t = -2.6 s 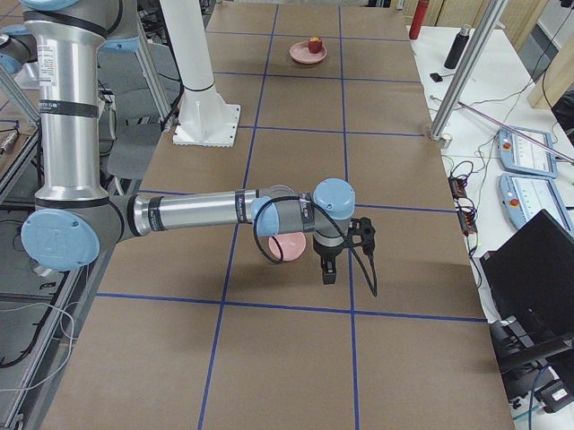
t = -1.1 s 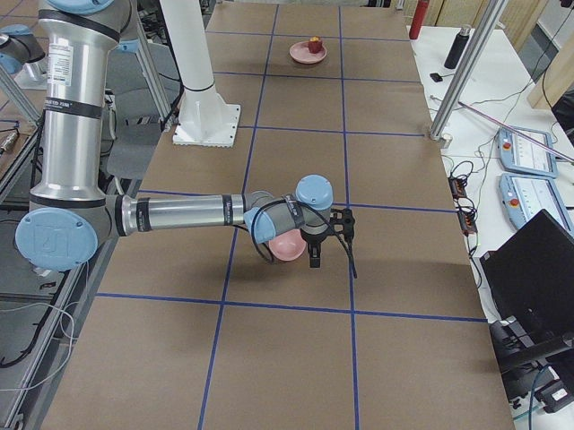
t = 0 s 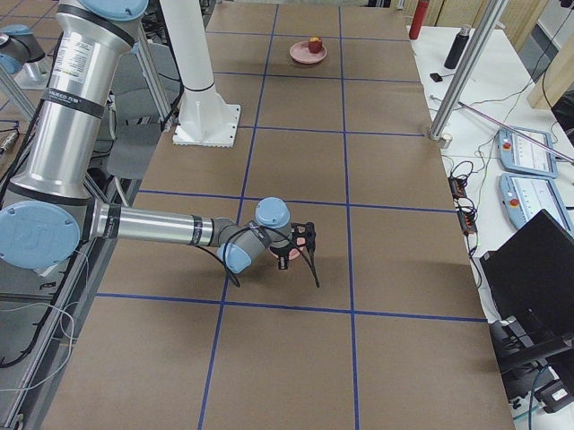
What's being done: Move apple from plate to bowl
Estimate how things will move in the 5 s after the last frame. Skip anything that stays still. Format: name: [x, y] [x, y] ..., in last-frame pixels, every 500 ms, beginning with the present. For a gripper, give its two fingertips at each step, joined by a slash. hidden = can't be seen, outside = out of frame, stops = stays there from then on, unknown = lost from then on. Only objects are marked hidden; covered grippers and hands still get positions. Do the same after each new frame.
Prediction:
pink bowl: [287, 245] [303, 216] [309, 184] [313, 151] [315, 127] [312, 125] [310, 123] stops
robot's left gripper: outside outside outside outside outside/[309, 0] outside/[308, 1] outside/[309, 1] outside/[320, 0] [327, 2]/[321, 7] [324, 20]/[320, 27] [322, 30]/[317, 38]
robot's right gripper: [286, 257]/[286, 261] [301, 231]/[301, 232] [322, 188]/[322, 189] [321, 156]/[321, 157] [310, 133]/[310, 133] [304, 128]/[304, 129] [308, 121]/[305, 132] [330, 118]/[326, 135] [351, 153]/[351, 171] [348, 209]/[356, 232] [324, 262]/[334, 291]

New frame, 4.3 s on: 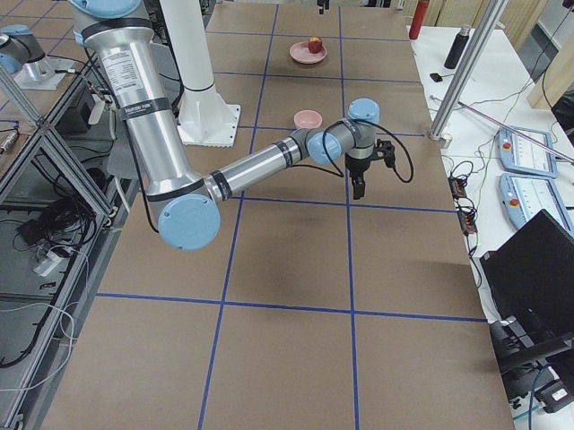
red apple: [315, 45] [315, 45] [315, 45] [315, 45] [315, 45] [315, 45] [315, 45] [316, 44] [316, 50] [316, 68] [313, 86]
robot's left gripper: [325, 13]/[320, 18] [324, 25]/[319, 33] [320, 35]/[315, 43] [318, 39]/[312, 48] [317, 41]/[311, 50] [315, 44]/[309, 52] [315, 47]/[309, 54] [315, 46]/[310, 52] [316, 50]/[312, 55] [316, 70]/[314, 75] [308, 87]/[307, 95]
robot's right gripper: [352, 180]/[356, 200] [336, 242]/[346, 268] [319, 269]/[329, 298] [319, 273]/[328, 302] [320, 274]/[328, 303] [320, 275]/[329, 304] [320, 275]/[329, 304] [319, 276]/[328, 305] [317, 277]/[325, 307] stops

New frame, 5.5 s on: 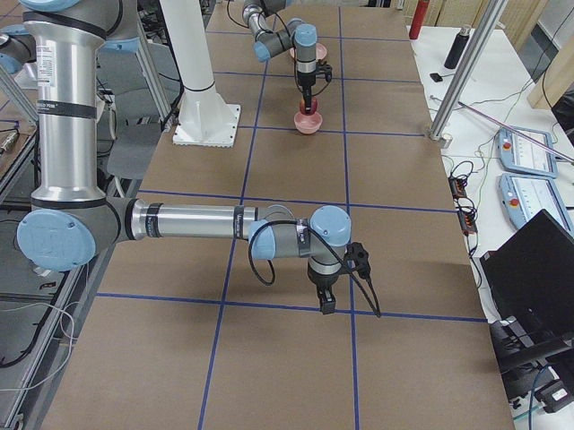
red apple: [309, 106] [308, 110] [307, 115] [307, 120] stops
robot's left gripper: [305, 106]/[306, 116] [302, 116]/[302, 126] [301, 115]/[302, 127] [302, 111]/[302, 123] [305, 80]/[302, 90] [316, 41]/[311, 50] [320, 10]/[315, 18] outside/[305, 2] outside outside outside
robot's right gripper: [316, 279]/[324, 309] [315, 279]/[323, 309] [315, 279]/[323, 309] [315, 279]/[323, 309] [315, 280]/[323, 309] [313, 285]/[318, 316] [311, 288]/[316, 319] stops

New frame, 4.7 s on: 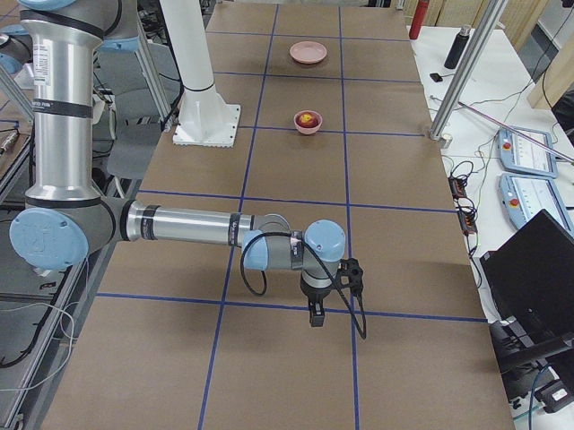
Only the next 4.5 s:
robot's right gripper: [310, 289]/[314, 320] [310, 289]/[314, 320] [311, 288]/[315, 319] [311, 289]/[314, 320] [313, 285]/[317, 316] [315, 283]/[318, 314] [315, 281]/[319, 312] [319, 273]/[321, 303] stops

